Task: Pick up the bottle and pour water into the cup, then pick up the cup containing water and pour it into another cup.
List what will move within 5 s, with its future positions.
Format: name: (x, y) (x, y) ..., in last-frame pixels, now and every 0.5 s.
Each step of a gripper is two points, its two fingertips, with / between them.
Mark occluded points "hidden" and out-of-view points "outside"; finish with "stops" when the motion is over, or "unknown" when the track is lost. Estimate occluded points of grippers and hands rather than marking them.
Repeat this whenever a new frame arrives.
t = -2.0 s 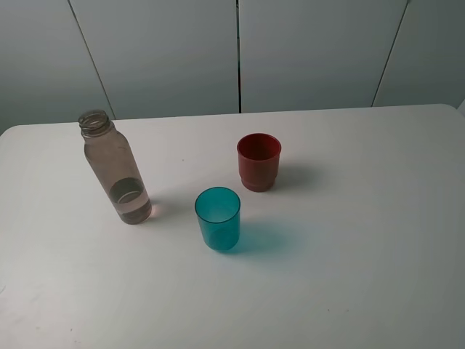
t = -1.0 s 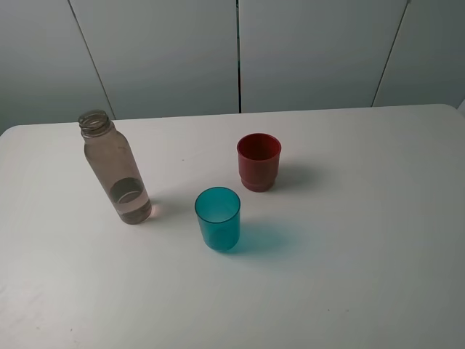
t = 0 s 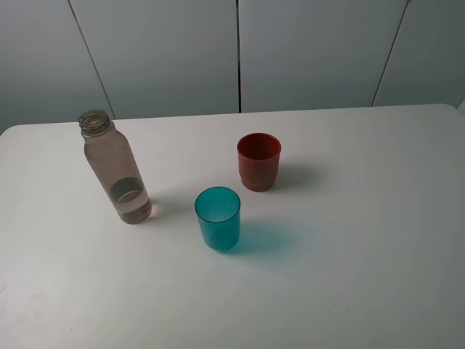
black two-finger gripper: outside outside (52, 155)/(35, 151) (75, 165)/(48, 157) (98, 176)/(61, 162) (113, 184)/(75, 166) (125, 178)/(90, 158) (137, 173)/(103, 153) (146, 173)/(114, 151) (153, 169)/(123, 148) (151, 166)/(127, 150)

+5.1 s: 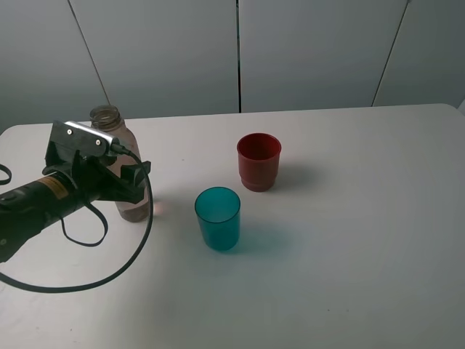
translucent brown bottle: (121, 164) (123, 164) (132, 157) (138, 164) (140, 168) (142, 164) (148, 160) (156, 155) (164, 150) (166, 150) (168, 150)
black two-finger gripper: (150, 166)/(127, 151) (152, 164)/(129, 149) (161, 169)/(132, 147) (160, 188)/(139, 152) (156, 199)/(143, 152) (153, 193)/(145, 144) (156, 187)/(154, 139) (161, 182)/(167, 137) (166, 177)/(180, 134) (166, 177)/(185, 137) (166, 176)/(190, 140)

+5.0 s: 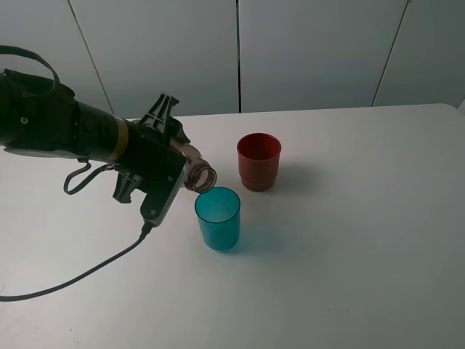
translucent brown bottle: (167, 151) (172, 145) (171, 145) (170, 144) (168, 143) (167, 143) (166, 137) (171, 128) (172, 124) (174, 122) (179, 123)
black two-finger gripper: (166, 177)/(190, 140) (168, 170)/(194, 134) (167, 169)/(195, 135) (165, 168)/(194, 135) (163, 167)/(193, 135) (160, 165)/(192, 134) (159, 158)/(192, 129) (162, 149)/(196, 120) (163, 145)/(198, 116) (165, 142)/(201, 115) (170, 141)/(207, 116)

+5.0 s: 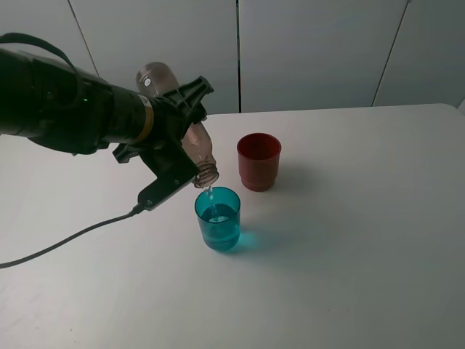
translucent brown bottle: (179, 123) (181, 120) (184, 118) (186, 119) (192, 125) (199, 141) (158, 122) (96, 96) (64, 85) (74, 98) (84, 111)
black two-finger gripper: (169, 142)/(206, 116) (172, 138)/(209, 114) (174, 135)/(213, 114) (176, 135)/(216, 115) (182, 141)/(222, 121) (196, 167)/(221, 129) (169, 140)/(170, 109) (119, 101)/(104, 84) (89, 83)/(66, 74) (92, 97)/(72, 85) (94, 112)/(78, 97)

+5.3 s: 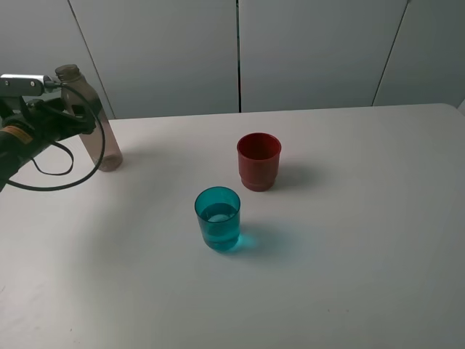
black two-finger gripper: (95, 121)/(81, 104) (88, 60)/(45, 55) (121, 39)/(75, 27) (172, 63)/(129, 42) (191, 133)/(155, 103) (192, 202)/(169, 162) (171, 225)/(165, 179) (173, 237)/(177, 192) (185, 228)/(190, 185) (198, 231)/(206, 189) (209, 234)/(219, 193)

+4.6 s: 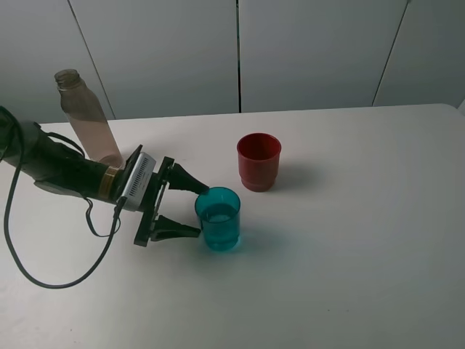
translucent teal cup: (218, 218) (223, 216) (223, 216) (223, 216) (223, 216) (221, 198) (218, 167) (215, 136) (215, 121) (216, 111) (217, 104)
black two-finger gripper: (201, 232)/(209, 190) (212, 235)/(221, 193) (224, 238)/(232, 196) (230, 238)/(236, 198) (236, 237)/(239, 201) (238, 215)/(236, 183) (238, 181)/(229, 152) (238, 146)/(222, 121) (235, 134)/(219, 107) (232, 128)/(217, 96) (230, 124)/(216, 90)

